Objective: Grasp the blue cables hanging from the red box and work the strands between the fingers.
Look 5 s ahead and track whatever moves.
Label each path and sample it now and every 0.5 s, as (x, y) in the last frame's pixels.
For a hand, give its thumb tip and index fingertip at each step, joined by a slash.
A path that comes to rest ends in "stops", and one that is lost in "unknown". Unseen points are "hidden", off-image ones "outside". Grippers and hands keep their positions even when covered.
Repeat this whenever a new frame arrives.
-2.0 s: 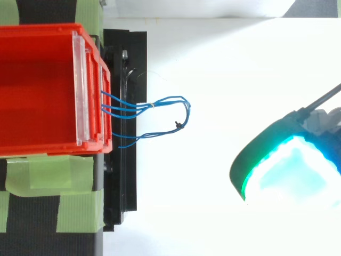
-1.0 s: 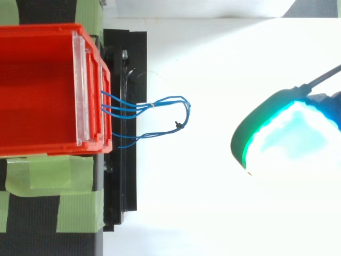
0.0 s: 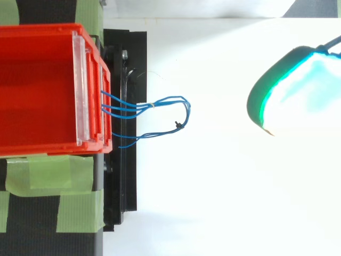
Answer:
five-fingered robot hand: (340, 144)/(267, 121) (340, 149)/(259, 135) (340, 112)/(251, 97) (334, 100)/(240, 81) (327, 88)/(228, 65) (323, 72)/(222, 44) (306, 66)/(213, 31) (262, 82)/(183, 45) (221, 105)/(152, 66) (194, 127)/(131, 86) (192, 145)/(129, 100)

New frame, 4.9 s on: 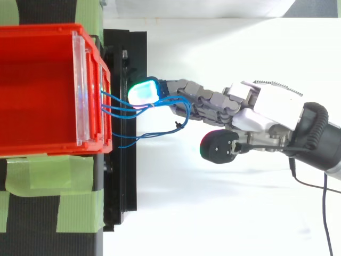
blue cable bundle: (150, 116) (149, 121) (149, 124) (150, 129) (151, 132) (154, 134) (158, 136) (164, 131) (167, 131) (168, 128) (168, 124)
five-fingered robot hand: (192, 142)/(131, 98) (191, 153)/(123, 108) (190, 158)/(122, 109) (189, 159)/(121, 109) (189, 158)/(121, 110) (188, 157)/(122, 111) (188, 155)/(122, 112) (188, 154)/(123, 112) (188, 152)/(123, 111) (186, 151)/(123, 122) (184, 151)/(124, 135)

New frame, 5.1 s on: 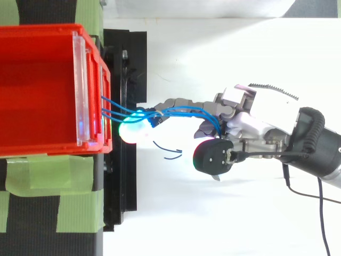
blue cable bundle: (168, 124) (167, 125) (164, 128) (162, 140) stops
five-fingered robot hand: (184, 151)/(124, 136) (177, 158)/(129, 147) (160, 171)/(129, 157) (159, 193)/(136, 178) (159, 196)/(137, 181) (159, 196)/(136, 181) (159, 196)/(137, 181) (159, 196)/(137, 181) stops

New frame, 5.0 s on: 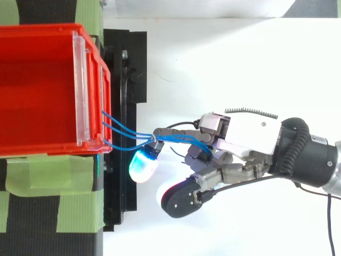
blue cable bundle: (161, 142) (161, 142) (161, 142) (161, 142) (161, 142) (162, 143) (162, 143) (163, 142) (168, 133) (170, 132) (171, 132)
five-fingered robot hand: (159, 193)/(137, 178) (159, 193)/(137, 178) (159, 193)/(137, 178) (159, 193)/(137, 178) (159, 193)/(137, 178) (159, 196)/(136, 180) (159, 198)/(136, 176) (160, 193)/(136, 167) (162, 161)/(142, 139) (164, 154)/(145, 134) (167, 153)/(147, 135)

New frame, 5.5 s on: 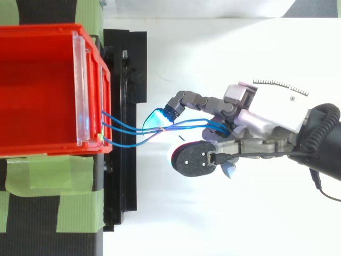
blue cable bundle: (172, 132) (172, 132) (172, 132) (172, 132) (172, 132) (173, 132) (178, 130) (178, 125) (177, 119) (176, 118) (177, 125)
five-fingered robot hand: (169, 153)/(150, 136) (169, 153)/(150, 136) (169, 153)/(150, 137) (169, 153)/(150, 137) (169, 153)/(150, 137) (172, 153)/(152, 137) (183, 139)/(153, 127) (183, 139)/(148, 125) (172, 130)/(139, 115) (163, 129)/(136, 111) (163, 141)/(144, 121)

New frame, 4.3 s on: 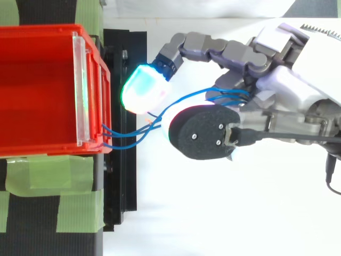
blue cable bundle: (175, 116) (177, 122) (177, 131) (176, 139) (175, 141) (174, 140) stops
five-fingered robot hand: (164, 124)/(132, 108) (163, 137)/(141, 115) (161, 143)/(149, 134) (158, 147)/(153, 150) (156, 149)/(152, 153) (153, 148)/(152, 152) (150, 146)/(151, 149) (150, 148)/(151, 151) (150, 151)/(151, 153) (151, 151)/(152, 153) (149, 147)/(150, 148)

